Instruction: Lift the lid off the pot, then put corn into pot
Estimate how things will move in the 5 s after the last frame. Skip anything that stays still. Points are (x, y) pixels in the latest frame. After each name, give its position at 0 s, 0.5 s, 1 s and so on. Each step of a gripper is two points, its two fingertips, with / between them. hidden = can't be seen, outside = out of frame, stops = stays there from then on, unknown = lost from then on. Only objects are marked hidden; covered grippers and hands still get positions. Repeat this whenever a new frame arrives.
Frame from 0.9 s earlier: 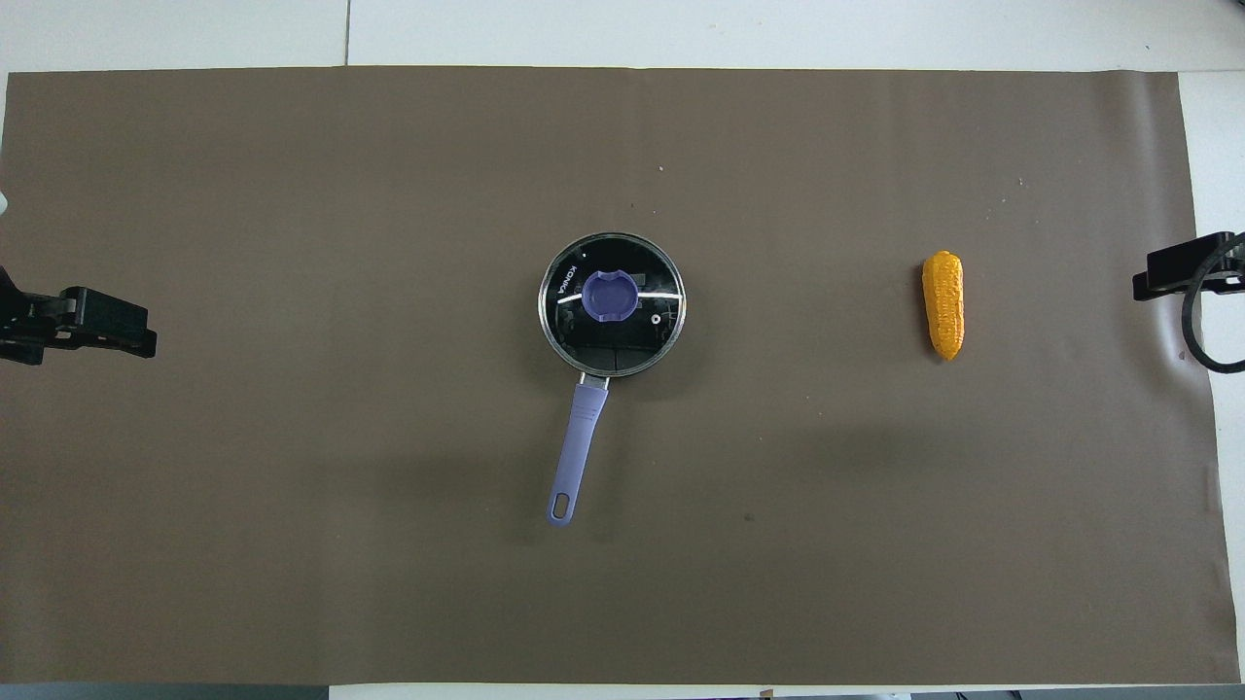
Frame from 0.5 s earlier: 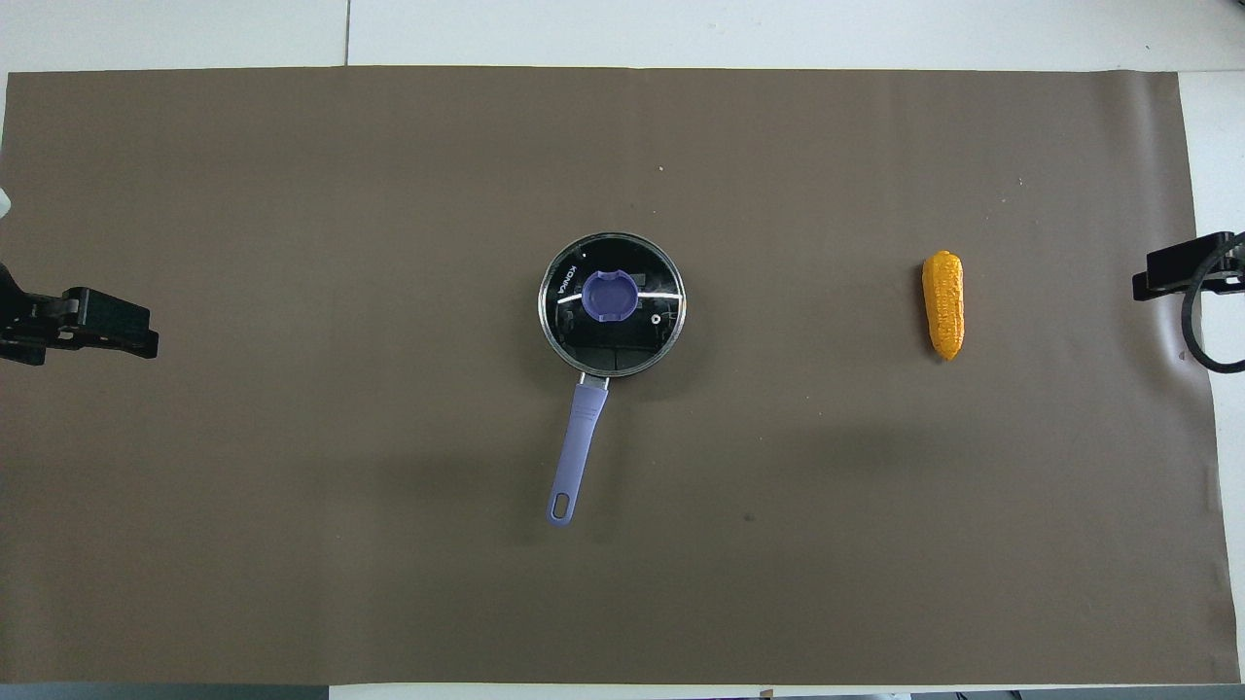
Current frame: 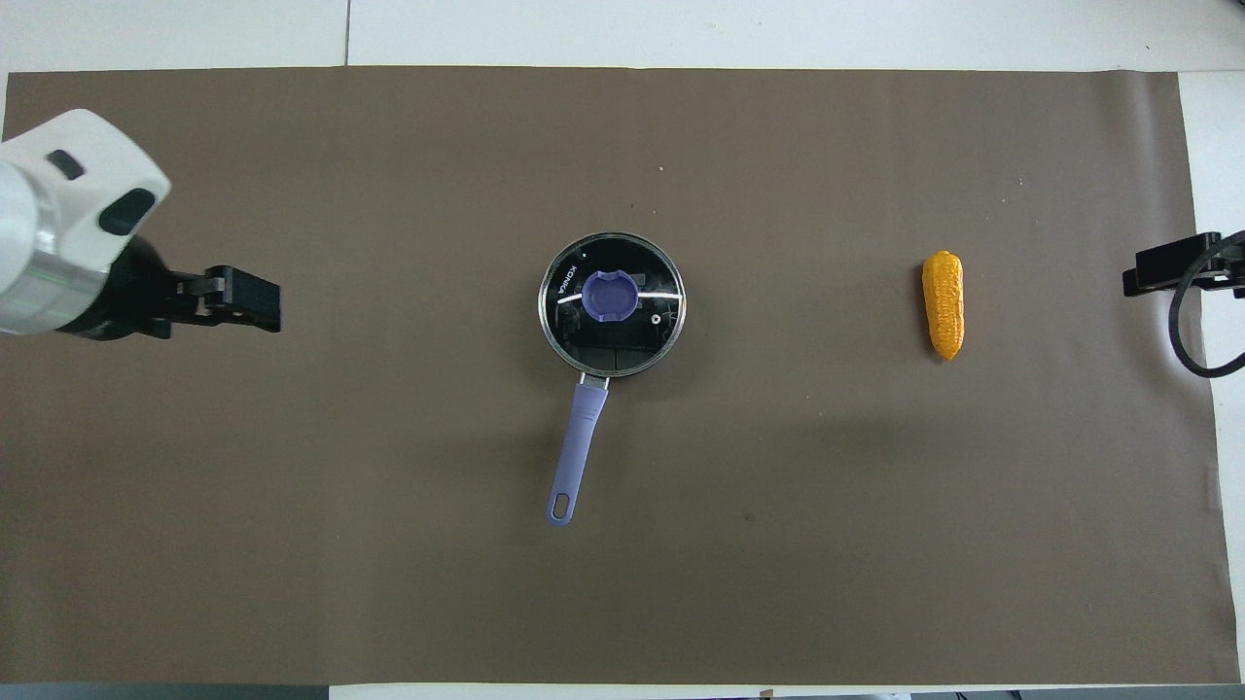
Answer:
glass lid with purple knob: (613, 305) (613, 305) (613, 305) (613, 305) (613, 305) (611, 306) (606, 309) (492, 263) (267, 255) (207, 309) (205, 333)
yellow corn cob: (943, 303) (943, 303) (943, 303) (941, 304) (935, 304) (937, 299) (926, 298) (912, 290) (753, 276) (611, 313) (615, 310)
robot's left gripper: (273, 316)/(170, 324) (590, 281)/(504, 287) (639, 279)/(559, 283) (640, 280)/(562, 283) (647, 288)/(572, 289) (637, 289)/(582, 290) (634, 292)/(580, 293) (547, 249)/(486, 258) (260, 220)/(200, 231) (211, 296)/(160, 307) (205, 318)/(156, 327)
robot's right gripper: (1236, 284)/(1131, 283) (1073, 294)/(995, 296) (987, 311)/(923, 313) (966, 314)/(927, 315) (949, 316)/(921, 318) (950, 308)/(920, 309) (940, 309)/(910, 310) (938, 306)/(908, 307) (778, 273)/(744, 273) (614, 328)/(584, 326) (628, 323)/(599, 320)

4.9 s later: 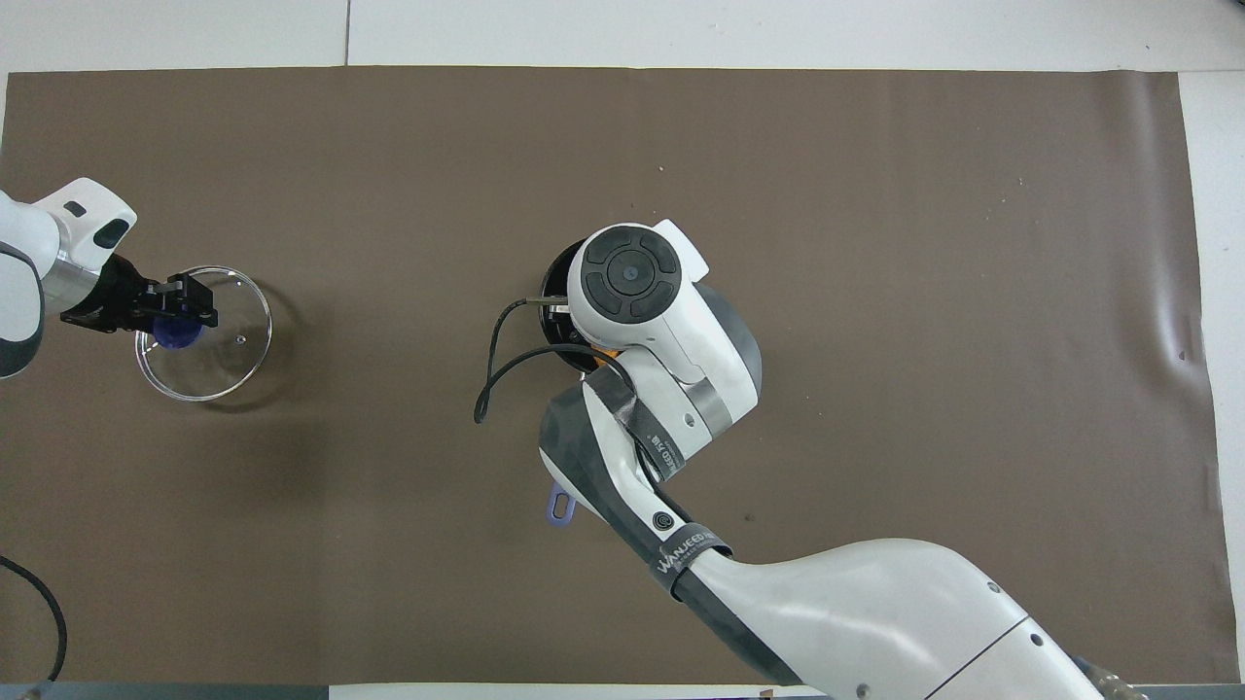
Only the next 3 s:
robot's left gripper: (206, 316)/(157, 325) (208, 321)/(160, 327) (217, 320)/(159, 323) (198, 287)/(123, 289) (154, 289)/(53, 290) (169, 336)/(67, 342) (161, 328)/(55, 335)
robot's right gripper: (625, 324)/(596, 321) (652, 306)/(609, 300) (717, 271)/(636, 265) (1018, 235)/(910, 234) (1157, 295)/(1046, 299) (1214, 302)/(1100, 307) (1205, 304)/(1094, 308)

